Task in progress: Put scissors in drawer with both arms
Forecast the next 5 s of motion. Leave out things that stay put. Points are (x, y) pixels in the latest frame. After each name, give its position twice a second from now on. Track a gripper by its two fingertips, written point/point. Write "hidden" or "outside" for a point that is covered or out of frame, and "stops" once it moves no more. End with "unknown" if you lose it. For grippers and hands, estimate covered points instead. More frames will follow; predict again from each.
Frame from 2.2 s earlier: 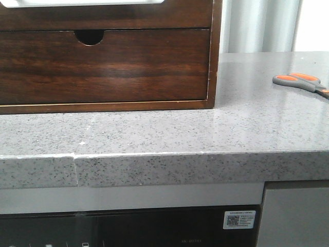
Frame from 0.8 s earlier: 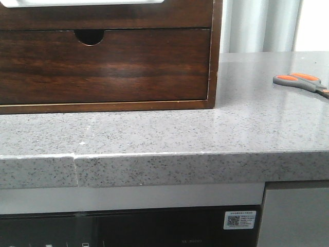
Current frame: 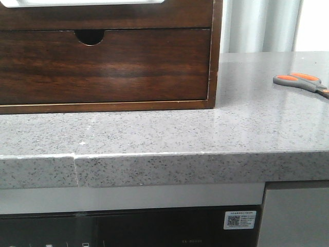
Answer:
left gripper: outside outside outside outside outside (51, 5)/(49, 0) (57, 8)/(55, 0) (60, 7)/(58, 0) (43, 5)/(42, 0) (18, 6)/(17, 0) outside

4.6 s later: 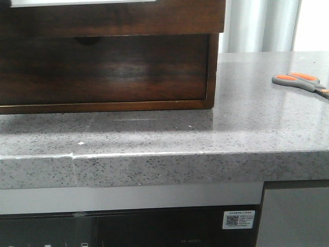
orange and grey scissors: (305, 84) (305, 84) (305, 84) (305, 84) (305, 84) (305, 84) (305, 84) (305, 84) (305, 84) (308, 52) (313, 3)
right gripper: outside outside outside outside outside outside (298, 61)/(328, 57) (293, 84)/(328, 80) (301, 90)/(326, 86) (310, 61)/(326, 57) (315, 11)/(328, 8)

